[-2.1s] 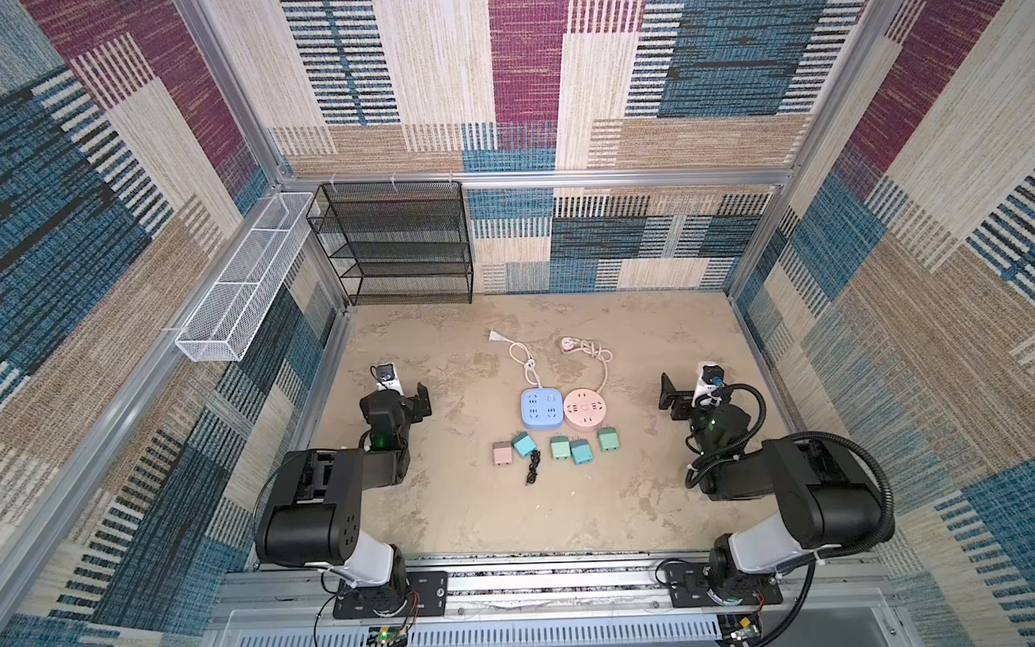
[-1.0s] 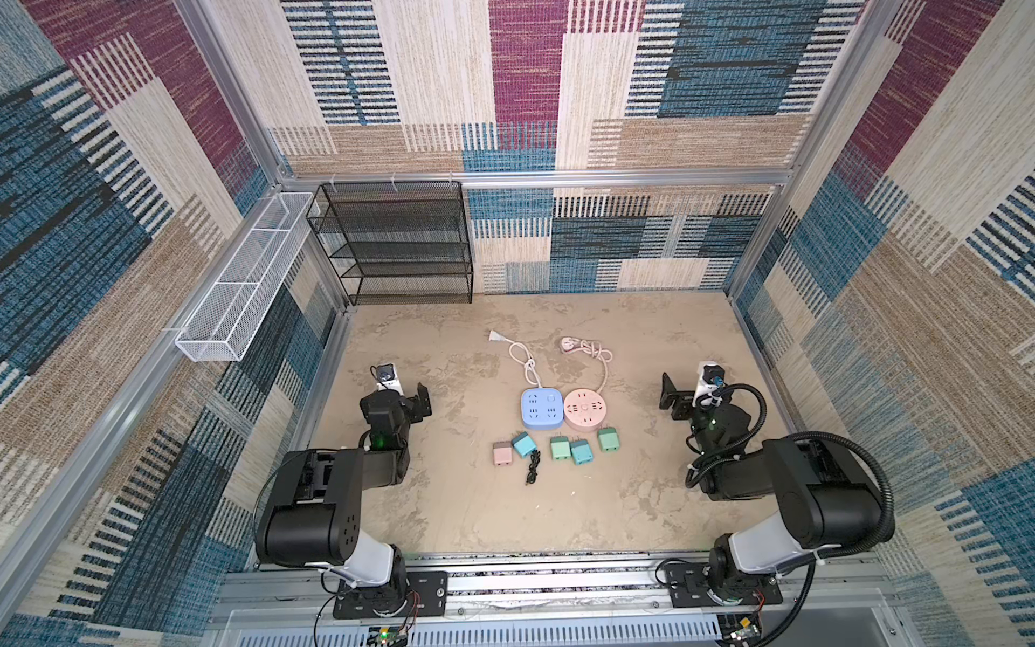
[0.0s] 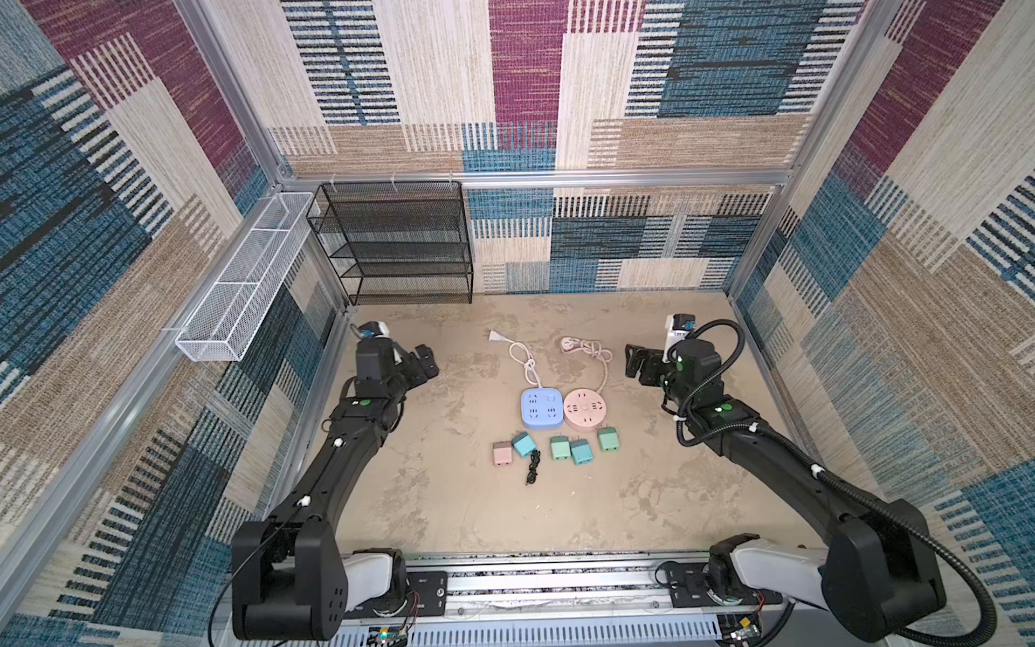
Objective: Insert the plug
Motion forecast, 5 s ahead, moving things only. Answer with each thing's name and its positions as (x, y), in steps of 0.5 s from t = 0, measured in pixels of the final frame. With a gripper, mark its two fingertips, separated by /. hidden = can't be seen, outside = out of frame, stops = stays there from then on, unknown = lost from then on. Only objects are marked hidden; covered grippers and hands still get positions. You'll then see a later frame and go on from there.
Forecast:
green plug adapter: (608, 438) (608, 438) (608, 438) hidden hidden hidden (588, 425) (578, 430) (576, 428) (572, 423) (561, 405)
robot's left gripper: (394, 369)/(430, 352) (474, 408)/(513, 405) (497, 421)/(533, 416) (502, 421)/(537, 416) (505, 423)/(539, 418) (515, 418)/(546, 414) (538, 418)/(566, 412) (560, 422)/(583, 415) (573, 423)/(585, 419) (578, 423)/(586, 419) (550, 398)/(557, 393)
robot's right gripper: (629, 346)/(668, 351) (612, 409)/(640, 412) (603, 435)/(628, 437) (597, 446)/(620, 444) (599, 445)/(618, 444) (594, 429)/(609, 426) (581, 437)/(595, 431) (571, 439)/(585, 432) (572, 434)/(586, 427) (571, 434)/(585, 428) (568, 419)/(595, 407)

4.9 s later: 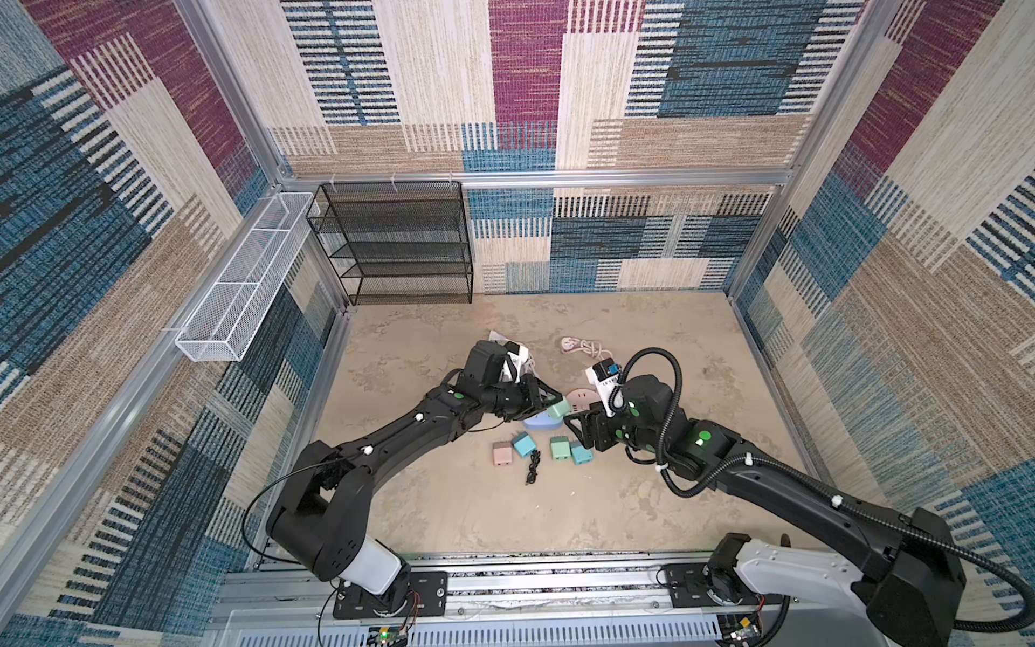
green plug adapter: (561, 409) (557, 379) (564, 377) (569, 377) (571, 377) (573, 375) (574, 375) (574, 375) (576, 371) (577, 354) (576, 348)
robot's left gripper: (555, 404)/(562, 399) (550, 375)/(553, 367) (560, 376)/(561, 366) (566, 378)/(567, 368) (568, 377)/(569, 367) (568, 377)/(570, 367) (569, 377)/(570, 367) (570, 376)/(571, 366) (559, 372)/(565, 349) (501, 365)/(535, 348) (445, 382)/(492, 379)
robot's right gripper: (565, 420)/(589, 409) (581, 405)/(610, 392) (569, 391)/(594, 374) (565, 389)/(588, 371) (563, 388)/(583, 373) (563, 381)/(580, 368) (562, 380)/(578, 368) (562, 381)/(578, 369) (565, 379)/(578, 370) (566, 352)/(581, 347) (572, 347)/(587, 345)

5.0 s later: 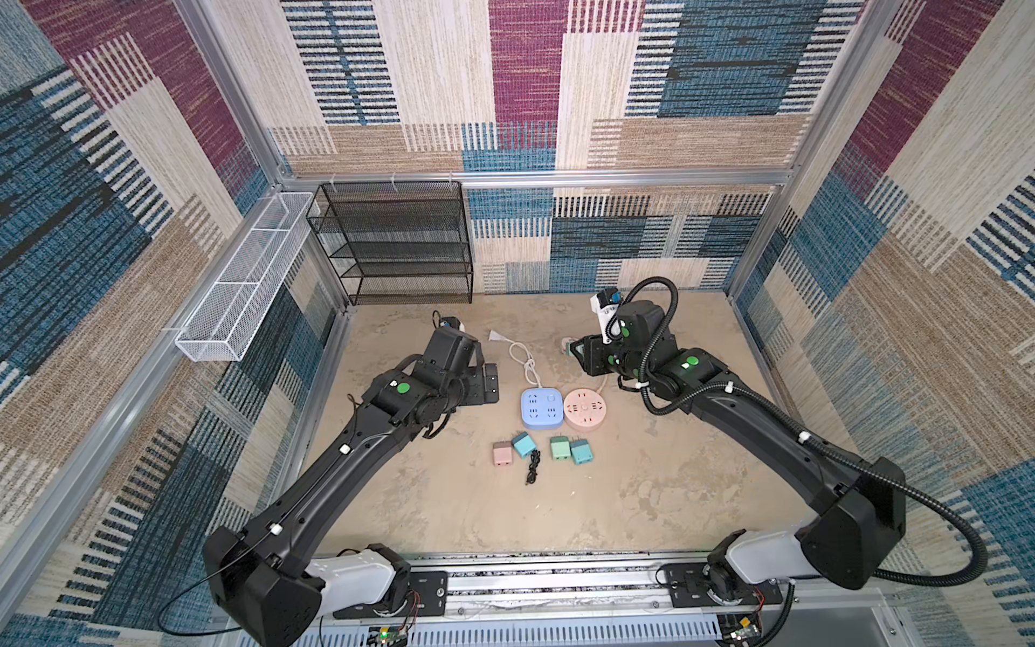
green plug adapter: (576, 348) (577, 353) (577, 367) (582, 376) (583, 381) (584, 387) stops
robot's left gripper: (448, 382)/(494, 379) (445, 382)/(492, 382) (456, 398)/(500, 401) (477, 411)/(517, 417) stops
robot's right gripper: (571, 347)/(587, 345) (571, 349)/(587, 347) (572, 366)/(587, 364) (576, 373)/(592, 371) (578, 385)/(593, 383) stops

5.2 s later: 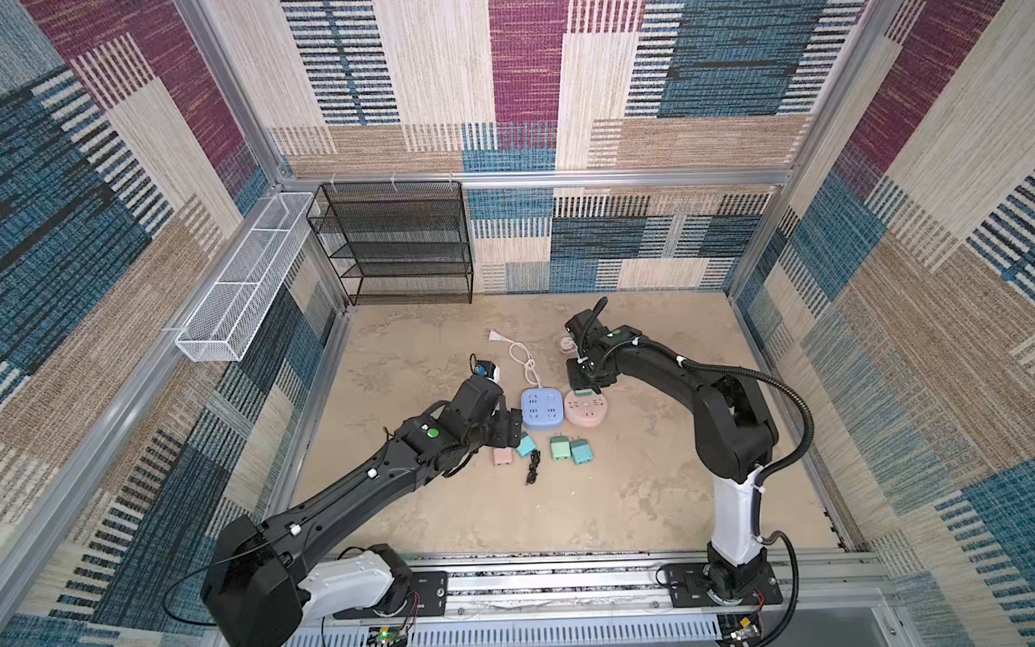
robot's left gripper: (482, 415)/(521, 419) (482, 415)/(521, 418) (482, 415)/(521, 418) (483, 417)/(521, 420) (485, 418)/(523, 420) (480, 415)/(519, 418) (484, 434)/(522, 437) (488, 437)/(525, 437) stops
robot's right gripper: (575, 382)/(590, 380) (585, 375)/(601, 375) (586, 377)/(602, 378) (587, 380)/(602, 380) (580, 376)/(603, 376) (576, 377)/(597, 375) (571, 429)/(591, 423) (578, 440)/(601, 435) (577, 451)/(599, 446) (574, 456)/(593, 451) (574, 459)/(591, 455)

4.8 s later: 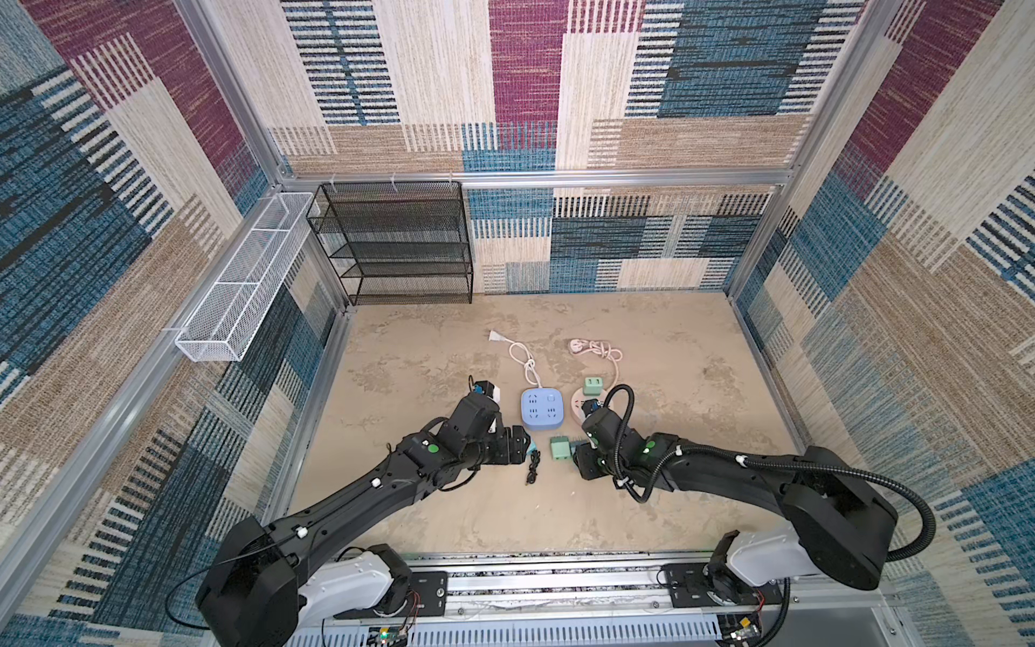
teal plug adapter: (581, 451) hidden hidden (574, 448) (579, 443) (575, 440) (572, 439) (568, 439) (563, 441) (553, 434) (538, 403)
robot's left gripper: (493, 441)/(529, 440) (494, 439)/(530, 439) (495, 440)/(530, 440) (495, 442)/(530, 442) (496, 444)/(531, 444) (520, 442)/(551, 441) (540, 444)/(563, 438) (549, 441)/(565, 435) (556, 440)/(560, 438) (541, 435)/(547, 431) (529, 404)/(533, 399)
robot's right gripper: (574, 459)/(592, 455) (572, 457)/(590, 453) (569, 457)/(587, 453) (569, 452)/(581, 449) (576, 453)/(591, 447) (567, 445)/(579, 435) (564, 446)/(575, 435) (560, 450)/(570, 437) (558, 455)/(568, 442) (555, 438)/(582, 417) (570, 365)/(592, 364)

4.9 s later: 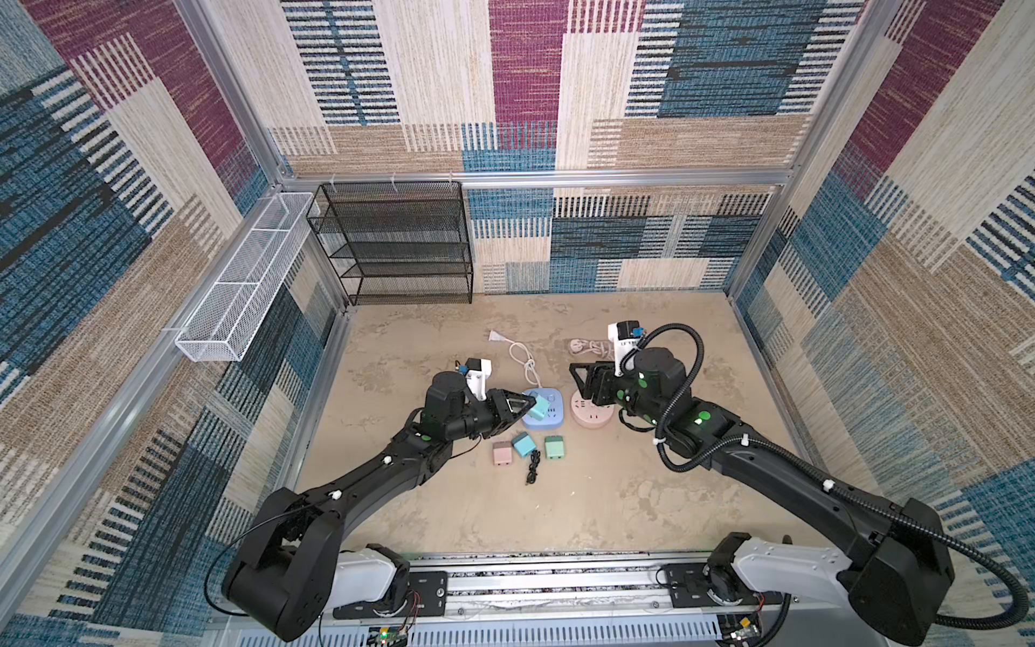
teal plug adapter: (539, 406) (532, 383) (537, 374) (539, 369) (545, 366) (547, 366) (548, 368) (557, 369) (580, 370) (599, 360) (608, 369)
robot's left gripper: (530, 407)/(535, 402) (521, 385)/(525, 379) (528, 376)/(530, 370) (530, 371)/(532, 365) (536, 369)/(537, 364) (538, 369)/(539, 363) (538, 368)/(540, 363) (521, 374)/(539, 355) (494, 386)/(527, 375) (486, 407)/(520, 398) (485, 408)/(519, 400)
robot's right gripper: (569, 368)/(593, 366) (579, 361)/(592, 364) (570, 369)/(580, 374) (560, 369)/(564, 374) (552, 367)/(554, 373) (549, 366)/(550, 371) (548, 367)/(548, 371) (560, 369)/(562, 373) (582, 370)/(586, 373) (600, 361)/(607, 363) (608, 371)/(618, 372)

